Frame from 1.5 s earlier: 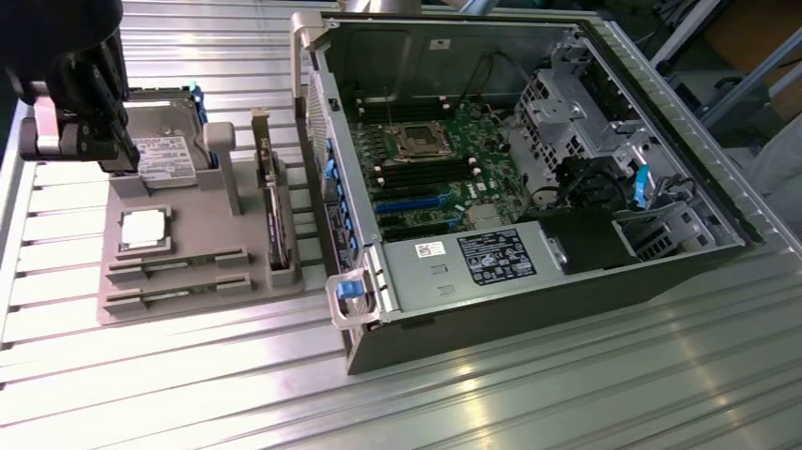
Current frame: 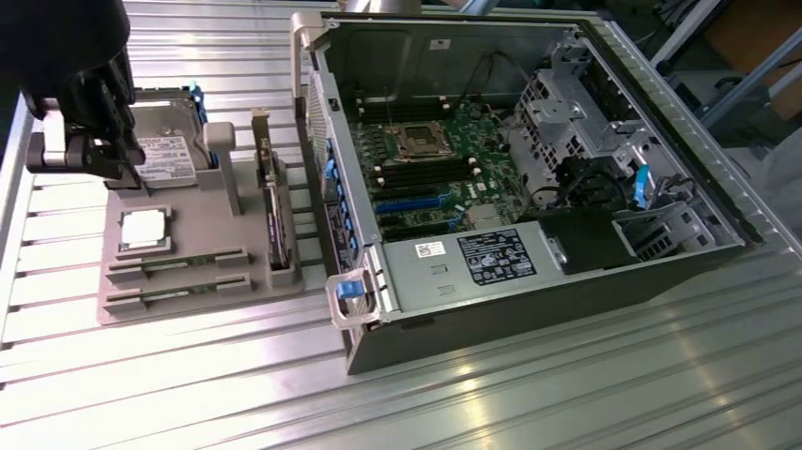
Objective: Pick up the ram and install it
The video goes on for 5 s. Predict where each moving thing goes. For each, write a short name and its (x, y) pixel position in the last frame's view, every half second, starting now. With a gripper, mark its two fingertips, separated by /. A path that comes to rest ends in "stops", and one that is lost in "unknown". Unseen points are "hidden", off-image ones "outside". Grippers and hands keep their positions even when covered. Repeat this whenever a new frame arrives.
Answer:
gripper: (128, 154)/(125, 176) (132, 162)/(130, 184) (135, 167)/(132, 188) (138, 172)/(135, 193) (140, 177)/(138, 198) (142, 181)/(140, 201) (144, 184)/(142, 205) (146, 190)/(145, 210) (149, 196)/(148, 216) (153, 202)/(151, 221) (154, 205)/(153, 224)

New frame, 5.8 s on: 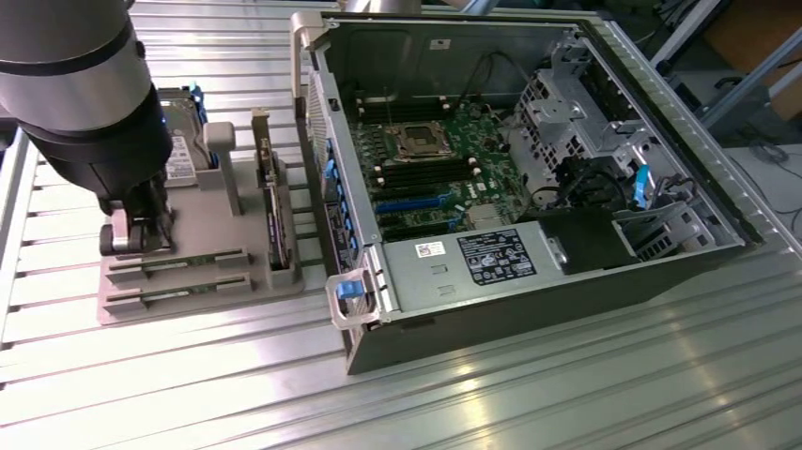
gripper: (158, 216)/(157, 235) (160, 222)/(159, 241) (164, 227)/(164, 246) (169, 241)/(168, 260) (176, 248)/(176, 268) (179, 256)/(179, 275) (180, 262)/(180, 281) (182, 267)/(182, 286) stops

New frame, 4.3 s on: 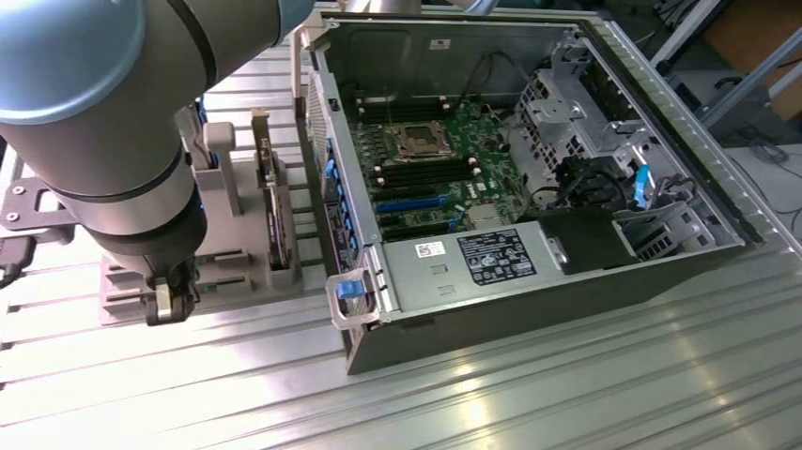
gripper: (184, 272)/(185, 291) (185, 271)/(185, 289) (184, 272)/(185, 290) (180, 273)/(181, 291) (180, 277)/(181, 288) (180, 281)/(180, 283) (180, 280)/(180, 282) (179, 278)/(179, 280) (177, 276)/(178, 278) (176, 274)/(176, 276) (174, 270)/(174, 272)

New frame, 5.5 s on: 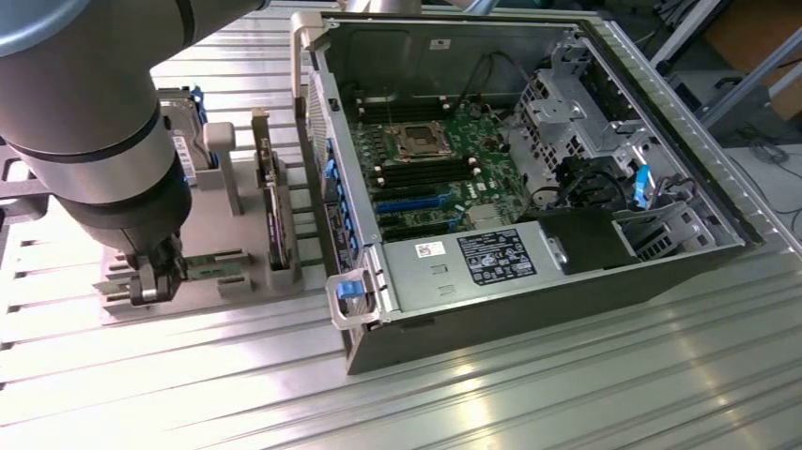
green RAM stick: (168, 279) (164, 274) (160, 269) (154, 262) (149, 255) (143, 247) (134, 237) (126, 225) (122, 214) (134, 209) (147, 204)
gripper: (172, 267)/(172, 269) (169, 262)/(169, 264) (166, 258)/(167, 260) (162, 250)/(162, 253) (156, 241)/(156, 243) (151, 233)/(151, 235) (145, 223)/(145, 226) (138, 211)/(138, 214) (131, 199)/(131, 202) (124, 189)/(124, 191) (128, 188)/(128, 191)

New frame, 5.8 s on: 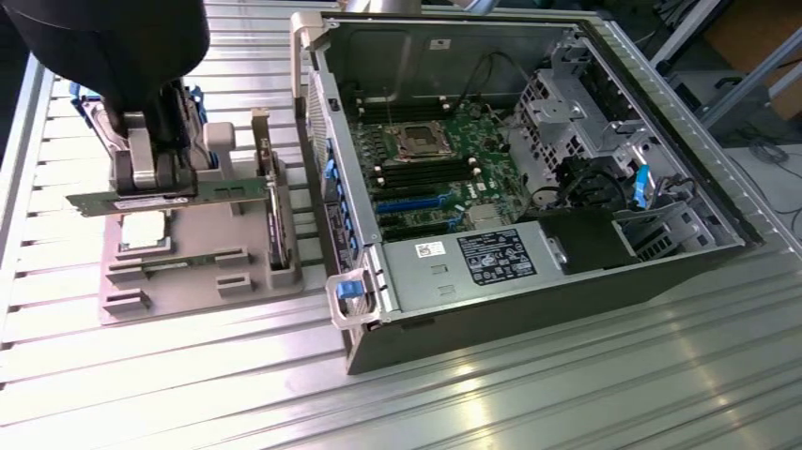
green RAM stick: (168, 196) (206, 193) (245, 190) (280, 186) (311, 183) (342, 180) (373, 177) (406, 173) (443, 169) (471, 166) (494, 162)
gripper: (187, 183)/(187, 185) (225, 179)/(226, 182) (263, 176)/(263, 178) (292, 173)/(292, 176) (323, 170)/(323, 173) (354, 168)/(354, 170) (385, 165)/(385, 167) (418, 162)/(419, 164) (447, 159)/(448, 161) (481, 156)/(481, 158) (510, 153)/(510, 155)

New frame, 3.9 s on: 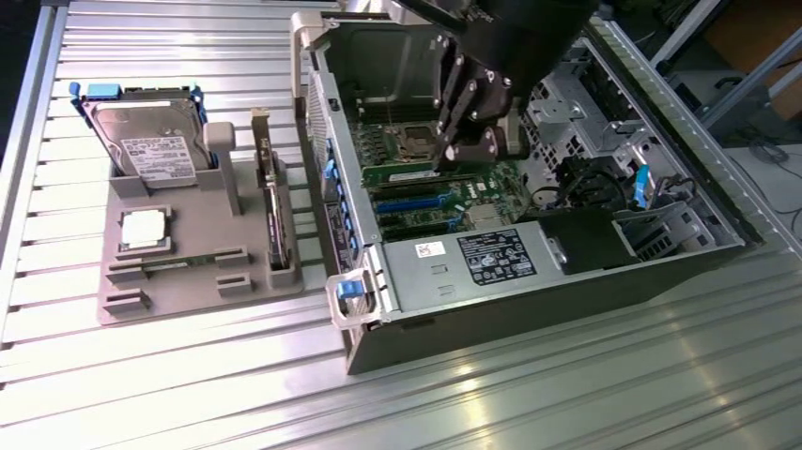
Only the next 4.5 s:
green RAM stick: (437, 170) (465, 166) (489, 163) (511, 159) (521, 145) (527, 127) (529, 115) (528, 112) (521, 117) (506, 128)
gripper: (443, 159)/(444, 162) (473, 157)/(474, 159) (502, 154)/(502, 156) (524, 147)/(525, 149) (537, 133)/(538, 135) (544, 116)/(545, 117) (543, 100)/(544, 101) (543, 98)/(544, 100) (537, 101)/(538, 103) (517, 114)/(518, 116)

